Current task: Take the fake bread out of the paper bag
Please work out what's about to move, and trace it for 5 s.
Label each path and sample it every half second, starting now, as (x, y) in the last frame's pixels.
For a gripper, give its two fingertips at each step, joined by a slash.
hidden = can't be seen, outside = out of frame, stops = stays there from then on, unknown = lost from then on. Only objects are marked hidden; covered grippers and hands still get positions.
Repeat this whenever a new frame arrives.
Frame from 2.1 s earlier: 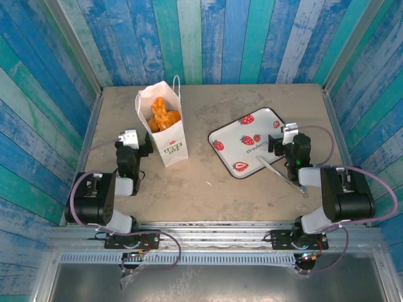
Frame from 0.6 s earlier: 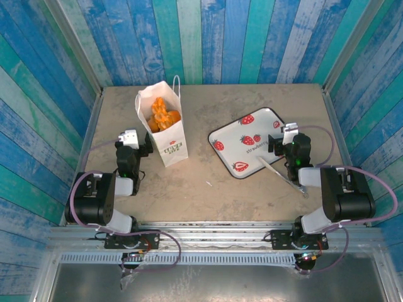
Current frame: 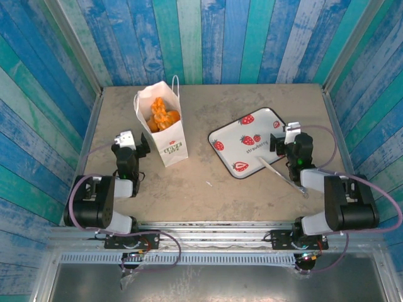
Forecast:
white paper bag: (162, 124) (162, 124) (162, 124) (165, 123) (171, 121) stops
long braided bread: (161, 115) (161, 115) (161, 115) (165, 114) (175, 111) stops
orange bread roll: (156, 125) (156, 125) (156, 125) (158, 123) (165, 120) stops
robot's left gripper: (121, 138)/(142, 134) (110, 140)/(130, 131) (105, 138)/(118, 122) (126, 142)/(135, 129) (146, 122)/(153, 113) (149, 123)/(157, 112) (135, 130)/(145, 117) (132, 132)/(143, 119) (130, 131)/(141, 118) (128, 132)/(139, 118) (126, 129)/(137, 115)
robot's right gripper: (272, 135)/(294, 132) (278, 124)/(301, 124) (245, 120)/(262, 119) (205, 135)/(213, 134) (196, 140)/(204, 138) (213, 148)/(222, 147) (241, 175)/(250, 175) (246, 184)/(256, 184) (244, 175)/(253, 175) (242, 170)/(256, 170) (285, 164)/(306, 175)

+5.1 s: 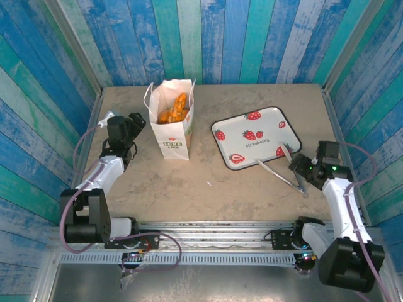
white-tipped metal tongs: (286, 171) (286, 171) (277, 173) (269, 176) (261, 177) (253, 173) (250, 171) (249, 170) (247, 169) stops
robot's right gripper: (292, 164)/(312, 177) (289, 164)/(301, 180) (271, 169)/(284, 183) (258, 175)/(275, 185) (247, 181)/(267, 186) (243, 180)/(261, 182) (239, 176)/(258, 178) (240, 175)/(257, 176) (237, 179)/(257, 180) (236, 179)/(256, 180) (239, 177)/(250, 177)

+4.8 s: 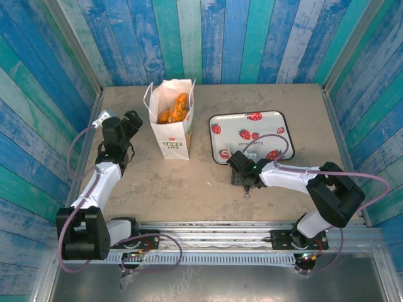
white paper bag: (172, 120) (172, 120) (172, 120) (172, 120) (172, 120) (172, 120) (172, 120) (172, 120) (173, 117) (175, 110) (175, 106)
white-tipped metal tongs: (245, 169) (244, 169) (241, 157) (237, 142) (232, 137) (232, 139) (236, 139) (237, 138) (238, 139) (240, 139) (244, 140)
orange bread roll: (166, 118) (166, 118) (166, 118) (166, 118) (166, 118) (166, 118) (166, 118) (166, 118) (166, 116) (166, 109) (166, 108)
robot's left gripper: (121, 127)/(134, 112) (120, 129)/(133, 114) (116, 129)/(131, 114) (108, 118)/(125, 103) (109, 112)/(125, 98) (119, 96)/(138, 89) (141, 98)/(163, 95) (142, 102)/(160, 100) (151, 100)/(154, 100) (155, 92)/(155, 92) (160, 81)/(160, 81)
robot's right gripper: (237, 178)/(254, 179) (242, 177)/(245, 177) (236, 165)/(240, 165) (235, 148)/(240, 148) (229, 145)/(235, 146) (229, 147)/(234, 147) (233, 147)/(237, 147) (234, 145)/(239, 146) (234, 145)/(239, 146) (237, 145)/(241, 146) (241, 147)/(246, 147)

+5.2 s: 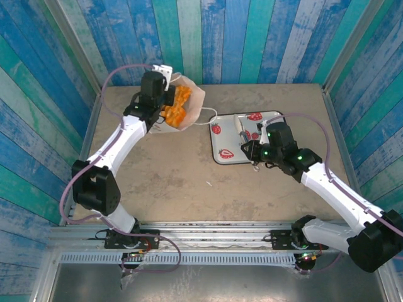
white paper bag: (175, 106) (183, 112) (190, 118) (192, 121) (191, 121) (190, 121) (190, 120) (190, 121) (188, 121) (184, 122) (180, 123)
white-tipped metal tongs: (246, 141) (237, 140) (229, 140) (225, 139) (223, 138) (219, 138) (216, 138) (215, 137) (214, 137) (214, 137) (218, 138)
long braided bread: (178, 106) (188, 113) (198, 119) (202, 122) (201, 123) stops
robot's left gripper: (166, 84)/(166, 84) (188, 93)/(188, 93) (197, 96)/(197, 96) (200, 103)/(200, 103) (199, 104)/(199, 104) (199, 104)/(199, 104) (198, 103)/(198, 103) (198, 104)/(198, 104) (197, 104)/(197, 104) (190, 102)/(190, 102) (188, 102)/(188, 102)
robot's right gripper: (242, 147)/(247, 148) (243, 144)/(247, 144) (228, 147)/(232, 148) (223, 146)/(229, 148) (222, 144)/(229, 148) (217, 146)/(223, 149) (215, 143)/(221, 147) (214, 142)/(221, 145) (213, 141)/(217, 143) (211, 144)/(215, 146) (216, 145)/(219, 146)

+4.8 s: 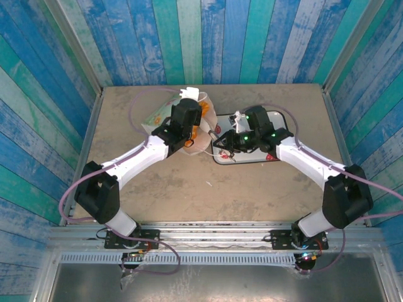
white paper bag: (181, 122) (179, 124) (176, 123) (174, 124) stops
white-tipped metal tongs: (215, 138) (222, 138) (234, 134) (242, 135) (251, 137) (250, 138) (243, 136) (241, 135) (243, 135) (243, 134) (244, 131)
long braided bread: (197, 123) (199, 125) (208, 122) (217, 127) (226, 132) (229, 137) (223, 137) stops
robot's left gripper: (189, 102)/(189, 102) (187, 101)/(187, 101) (185, 100)/(185, 100) (184, 103)/(184, 103) stops
robot's right gripper: (214, 145)/(218, 146) (220, 145)/(224, 146) (233, 142)/(237, 142) (255, 126)/(259, 126) (257, 139)/(261, 139) (251, 145)/(255, 145) (242, 140)/(245, 141) (242, 141)/(245, 142) (245, 141)/(250, 142) (242, 139)/(247, 141) (243, 138)/(247, 140)

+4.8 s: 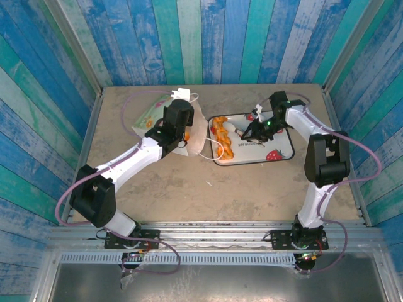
white paper bag: (171, 124) (173, 125) (175, 127) (177, 129) (178, 131) (178, 131) (178, 131) stops
white-tipped metal tongs: (242, 134) (247, 126) (224, 136) (213, 140) (209, 140) (207, 141) (205, 142) (202, 140) (203, 140) (205, 141) (207, 143)
robot's left gripper: (181, 103)/(181, 103) (183, 106)/(183, 106) (186, 108)/(186, 108) (185, 106)/(185, 106) (184, 107)/(184, 107) (185, 108)/(185, 108) (190, 111)/(190, 111) (191, 111)/(191, 111) (190, 111)/(190, 111) (189, 110)/(189, 110) (187, 108)/(187, 108)
robot's right gripper: (242, 139)/(247, 140) (246, 132)/(251, 134) (223, 145)/(227, 146) (209, 145)/(214, 146) (206, 145)/(213, 146) (205, 146)/(213, 148) (202, 145)/(210, 149) (201, 145)/(209, 148) (203, 146)/(209, 147) (204, 145)/(209, 147) (207, 150)/(213, 150)

